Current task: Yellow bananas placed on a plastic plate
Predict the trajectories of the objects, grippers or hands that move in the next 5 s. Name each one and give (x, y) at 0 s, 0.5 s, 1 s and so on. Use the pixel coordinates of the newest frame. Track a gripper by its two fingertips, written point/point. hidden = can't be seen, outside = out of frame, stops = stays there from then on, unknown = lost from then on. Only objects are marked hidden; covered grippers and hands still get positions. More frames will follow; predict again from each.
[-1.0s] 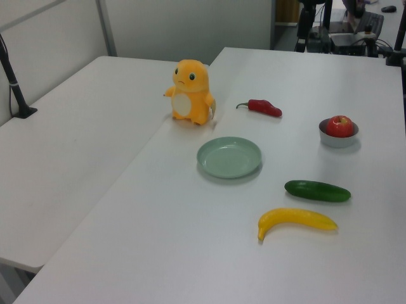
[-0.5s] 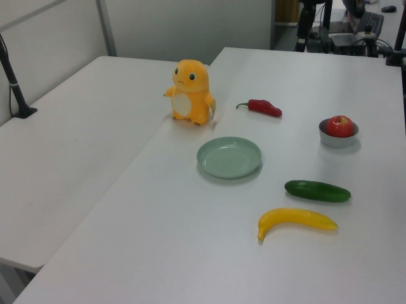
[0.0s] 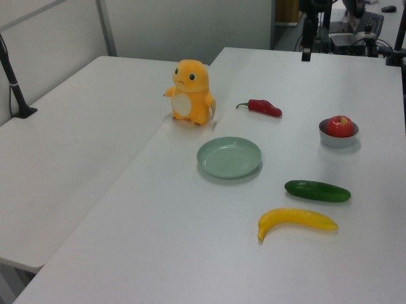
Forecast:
yellow banana: (295, 219) (295, 219) (295, 219) (295, 219) (295, 219) (296, 217) (293, 213) (271, 163) (248, 124) (232, 136) (226, 148)
gripper: (310, 52)/(307, 63) (317, 98)/(325, 112) (323, 150)/(331, 170) (316, 181)/(320, 202) (305, 200)/(307, 222) (304, 213)/(305, 221) (302, 211)/(302, 219) (281, 158)/(278, 164) (261, 118)/(259, 124) (242, 135)/(240, 140) (236, 146)/(234, 152)

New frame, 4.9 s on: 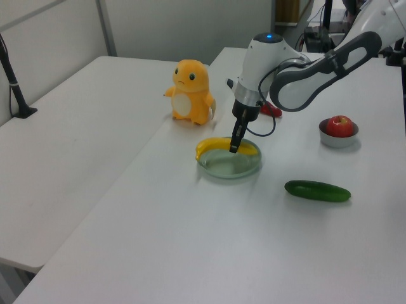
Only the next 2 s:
gripper: (236, 145)/(234, 151) (238, 137)/(232, 151) (256, 86)/(248, 100) (306, 40)/(296, 51) (329, 36)/(319, 45)

